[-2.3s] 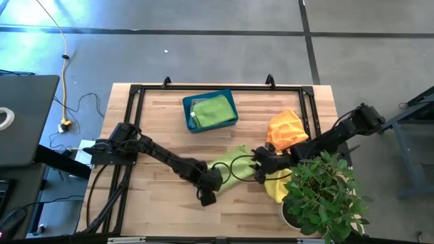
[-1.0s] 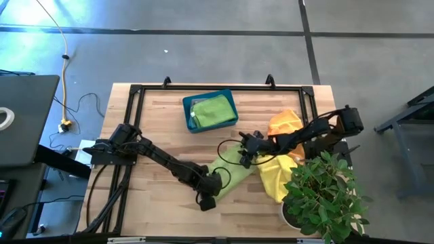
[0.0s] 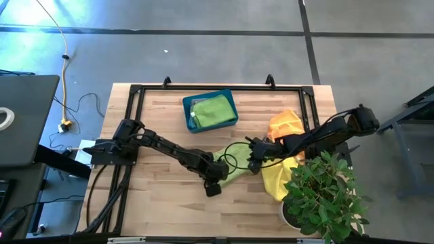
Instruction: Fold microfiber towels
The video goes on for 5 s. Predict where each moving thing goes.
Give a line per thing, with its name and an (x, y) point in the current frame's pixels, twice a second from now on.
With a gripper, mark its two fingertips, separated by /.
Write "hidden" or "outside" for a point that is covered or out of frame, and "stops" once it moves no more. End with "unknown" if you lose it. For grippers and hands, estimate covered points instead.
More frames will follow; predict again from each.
robot's left gripper: (215, 177)/(216, 179) (205, 176)/(206, 178) (203, 184)/(204, 186) (211, 186)/(211, 188) (211, 186)/(212, 188) (211, 186)/(212, 188) (211, 186)/(212, 188) (216, 187)/(216, 189) (214, 196)/(214, 198) (208, 195)/(208, 197) (195, 191)/(195, 194)
robot's right gripper: (247, 160)/(249, 156) (243, 165)/(246, 161) (245, 161)/(247, 157) (244, 162)/(247, 157) (244, 160)/(249, 154) (243, 155)/(248, 148) (244, 159)/(249, 152) (247, 155)/(248, 154) (252, 148)/(252, 147) (253, 142)/(253, 142) (234, 160)/(234, 160)

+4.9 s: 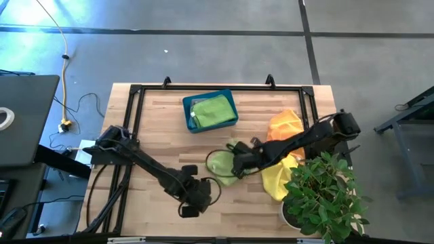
robot's left gripper: (196, 191)/(196, 194) (193, 191)/(193, 194) (191, 190)/(191, 193) (192, 189)/(192, 192) (195, 183)/(195, 186) (208, 170)/(208, 173) (215, 173)/(215, 177) (218, 181)/(217, 187) (222, 185)/(220, 191) (223, 179)/(220, 188) (222, 181)/(220, 186)
robot's right gripper: (238, 156)/(238, 156) (227, 169)/(227, 169) (219, 179)/(222, 174) (232, 174)/(232, 166) (259, 157)/(260, 150) (262, 151)/(263, 145) (265, 150)/(265, 144) stops

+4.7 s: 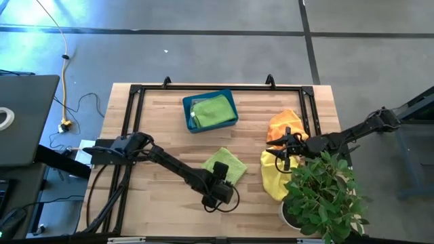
light green microfiber towel: (224, 168) (224, 171) (229, 170) (229, 145) (229, 120) (225, 110) (218, 109) (212, 109) stops
robot's left gripper: (223, 178)/(220, 187) (222, 183)/(222, 184) (230, 177)/(230, 177) (239, 137)/(239, 137) (231, 103)/(231, 104) (211, 95)/(211, 96) (203, 98)/(204, 99) (201, 96)/(205, 102) (222, 118)/(225, 125) (227, 154)/(229, 160) (245, 172)/(247, 179)

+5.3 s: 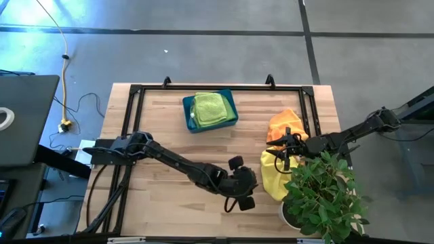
yellow microfiber towel: (279, 174) (279, 174) (279, 174) (279, 174) (279, 174) (279, 174) (279, 174) (279, 174) (271, 172) (257, 169) (245, 167)
robot's left gripper: (256, 176)/(258, 183) (251, 181)/(252, 188) (228, 189)/(228, 195) (203, 168)/(204, 174) (212, 171)/(210, 178) (212, 172)/(209, 179) (210, 175)/(207, 181) stops
robot's right gripper: (266, 150)/(266, 144) (266, 150)/(266, 144) (266, 150)/(266, 144) (266, 150)/(266, 144) (267, 140)/(268, 134) (261, 145)/(263, 139) (262, 148)/(265, 143) (269, 164)/(272, 159) (260, 172)/(262, 166) (237, 164)/(238, 158) (265, 190)/(264, 184)

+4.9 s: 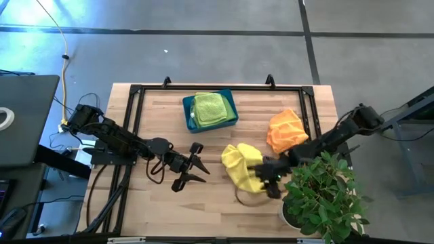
yellow microfiber towel: (245, 167) (245, 167) (244, 165) (240, 163) (238, 159) (235, 148) (227, 138) (226, 137) (225, 136) (223, 135) (224, 140)
robot's left gripper: (210, 176)/(206, 182) (210, 175)/(206, 182) (210, 175)/(207, 182) (214, 163)/(212, 170) (213, 168)/(211, 175) (216, 151)/(216, 158) (213, 134)/(215, 140) (210, 130)/(212, 136) (211, 134)/(214, 139) (205, 132)/(207, 135) (207, 147)/(208, 148)
robot's right gripper: (260, 188)/(259, 182) (270, 190)/(268, 184) (269, 186)/(268, 183) (259, 183)/(259, 183) (236, 154)/(237, 154) (227, 133)/(227, 133) (222, 117)/(222, 117) (221, 117)/(221, 117) (220, 116)/(220, 116) (218, 115)/(218, 115) (220, 120)/(220, 120)

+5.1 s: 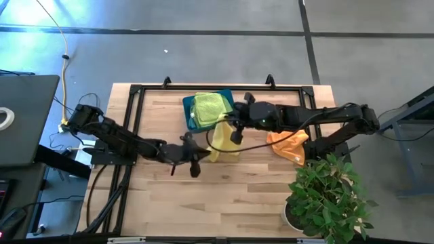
yellow microfiber towel: (224, 141) (221, 138) (218, 135) (215, 132) (215, 133) (215, 132) (216, 132) (217, 134) (217, 136) (218, 139) (217, 145)
robot's left gripper: (211, 152)/(211, 153) (216, 141)/(219, 150) (208, 127)/(214, 135) (199, 121)/(206, 128) (189, 125)/(197, 131) (198, 134)/(205, 140) (205, 129)/(212, 135) (201, 128)/(205, 130) (204, 134)/(204, 134) (206, 145)/(206, 145) (198, 153)/(200, 155)
robot's right gripper: (222, 117)/(223, 116) (217, 114)/(217, 114) (211, 109)/(211, 109) (208, 109)/(208, 109) (210, 113)/(210, 113) (210, 110)/(210, 110) (209, 113)/(209, 113) (210, 118)/(210, 118) (216, 112)/(216, 112) stops

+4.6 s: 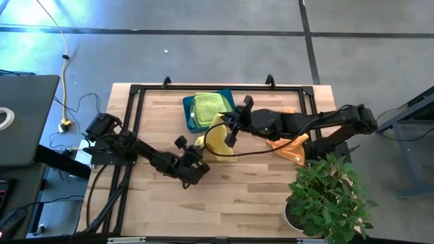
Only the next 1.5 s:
yellow microfiber towel: (218, 140) (217, 147) (216, 154) (216, 159)
robot's left gripper: (204, 146)/(204, 146) (198, 152)/(200, 155) (200, 161)/(200, 162) (195, 160)/(195, 160)
robot's right gripper: (219, 113)/(219, 113) (219, 111)/(219, 111) (230, 122)/(230, 121) (253, 142)/(253, 142)

